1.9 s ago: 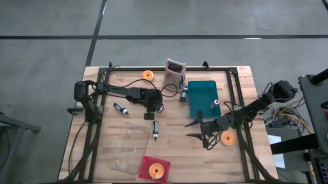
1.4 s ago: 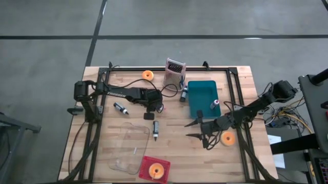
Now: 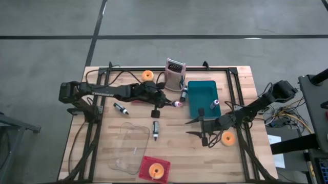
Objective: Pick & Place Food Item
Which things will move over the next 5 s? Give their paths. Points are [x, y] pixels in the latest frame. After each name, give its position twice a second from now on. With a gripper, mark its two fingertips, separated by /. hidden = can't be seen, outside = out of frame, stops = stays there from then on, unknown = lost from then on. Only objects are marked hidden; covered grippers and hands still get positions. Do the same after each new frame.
robot's left gripper: [172, 103]/[172, 104] [172, 103]/[172, 104] [174, 101]/[174, 102] [177, 102]/[177, 103] [178, 104]/[178, 105] [177, 104]/[177, 105] [178, 105]/[178, 106] [178, 105]/[178, 106] [178, 105]/[178, 106] [178, 105]/[178, 106] [177, 106]/[176, 112]
robot's right gripper: [186, 132]/[185, 124] [194, 116]/[195, 108] [186, 106]/[187, 99] [183, 106]/[183, 98] [180, 104]/[181, 96] [183, 105]/[183, 98] [180, 107]/[180, 99] [182, 106]/[182, 102] stops

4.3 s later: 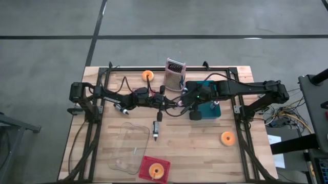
small bottle with pink cap: [180, 104] [178, 106] [175, 111] [171, 118] [170, 117] [170, 117] [169, 118] [168, 120] [168, 121] [167, 121] [167, 114]
robot's left gripper: [178, 105]/[178, 106] [177, 106]/[177, 108] [175, 109]/[172, 118] [172, 110]/[169, 119] [166, 107]/[165, 116] [160, 100]/[161, 109] [149, 96]/[150, 105] stops
robot's right gripper: [181, 105]/[181, 102] [181, 105]/[181, 102] [184, 104]/[184, 103] [185, 108]/[185, 108] [180, 115]/[180, 114] [178, 118]/[176, 111] [172, 119]/[169, 112] [173, 122]/[169, 115] [172, 121]/[169, 116] [170, 120]/[169, 118] [168, 115]/[167, 113]

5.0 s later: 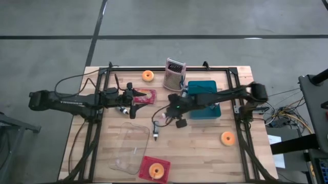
small bottle with pink cap: [167, 114] [183, 100] [196, 96] stops
robot's left gripper: [147, 95]/[148, 104] [147, 94]/[149, 103] [152, 96]/[153, 105] [179, 101]/[178, 110] [192, 96]/[192, 104] [193, 93]/[193, 101] [191, 90]/[191, 99] [193, 94]/[193, 103] [196, 94]/[195, 102] [197, 93]/[196, 102] [198, 93]/[198, 101]
robot's right gripper: [168, 115]/[167, 113] [183, 101]/[184, 99] [195, 98]/[196, 96] stops

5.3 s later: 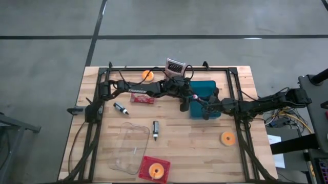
small bottle with pink cap: [196, 98] [196, 98] [195, 99] [194, 101] [194, 102] [194, 107] stops
robot's left gripper: [198, 95]/[198, 99] [198, 95]/[198, 99] [198, 96]/[197, 99] [196, 98]/[195, 101] [195, 99]/[195, 103] [197, 104]/[196, 108] [199, 106]/[198, 109] [198, 106]/[197, 110] [198, 107]/[197, 110] [199, 104]/[197, 113] [201, 103]/[199, 112]
robot's right gripper: [196, 100]/[196, 98] [196, 100]/[196, 98] [195, 101]/[196, 99] [193, 104]/[197, 95] [206, 104]/[210, 96] [215, 101]/[220, 93] stops

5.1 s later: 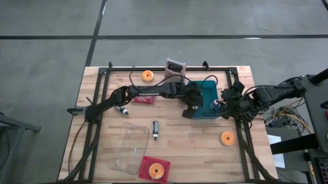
robot's left gripper: [201, 101]/[198, 111] [186, 90]/[183, 100] [170, 84]/[170, 95] [175, 91]/[177, 98] [180, 90]/[184, 97] [180, 91]/[185, 98] [180, 92]/[185, 98] [181, 96]/[186, 102] [183, 92]/[188, 98] [182, 94]/[187, 100] [184, 95]/[185, 97]
robot's right gripper: [217, 101]/[221, 93] [215, 103]/[219, 95] [205, 108]/[208, 99] stops

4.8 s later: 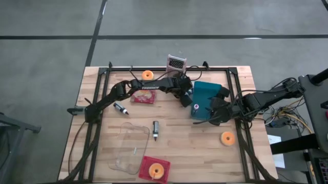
dark bottle with silver cap: [188, 94] [188, 94] [189, 93] [191, 93] [195, 91] [179, 98] [182, 102] [186, 107] [188, 109] stops
robot's left gripper: [183, 95]/[186, 98] [183, 95]/[184, 96] [184, 92]/[185, 94] [187, 91]/[188, 93] [192, 92]/[192, 94] [178, 99]/[178, 101] [179, 107]/[179, 109] [186, 110]/[186, 112] stops
robot's right gripper: [205, 108]/[207, 99] [205, 108]/[207, 100] [205, 108]/[207, 100] [205, 108]/[207, 100] [204, 108]/[206, 100] [194, 115]/[196, 106] [196, 113]/[196, 103] [197, 107]/[196, 98] [194, 112]/[192, 103] [192, 112]/[191, 104] [191, 112]/[190, 105]

